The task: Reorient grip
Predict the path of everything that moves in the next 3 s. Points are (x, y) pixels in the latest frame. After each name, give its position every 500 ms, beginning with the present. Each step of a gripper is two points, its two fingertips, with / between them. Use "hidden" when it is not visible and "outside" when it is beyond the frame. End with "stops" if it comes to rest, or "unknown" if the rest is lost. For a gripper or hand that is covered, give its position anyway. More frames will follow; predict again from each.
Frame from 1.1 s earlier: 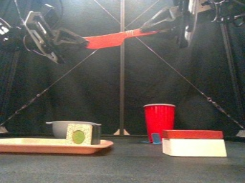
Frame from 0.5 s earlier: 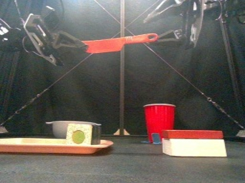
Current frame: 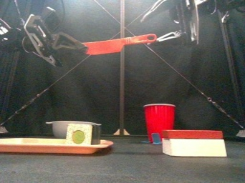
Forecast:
red plastic knife: (117, 45) (117, 47) (117, 48) (117, 53) (116, 58) (115, 61) (114, 63)
left gripper: (88, 48)/(87, 50) (88, 49)/(87, 51) (88, 49)/(87, 52) (87, 54)/(86, 56) (86, 57)/(85, 60) (85, 60)/(84, 62) (85, 62)/(83, 64)
right gripper: (141, 21)/(148, 44) (154, 25)/(164, 42) (158, 45)/(169, 58) (147, 44)/(150, 61) (141, 50)/(143, 62) (138, 59)/(140, 63) (135, 64)/(137, 63)

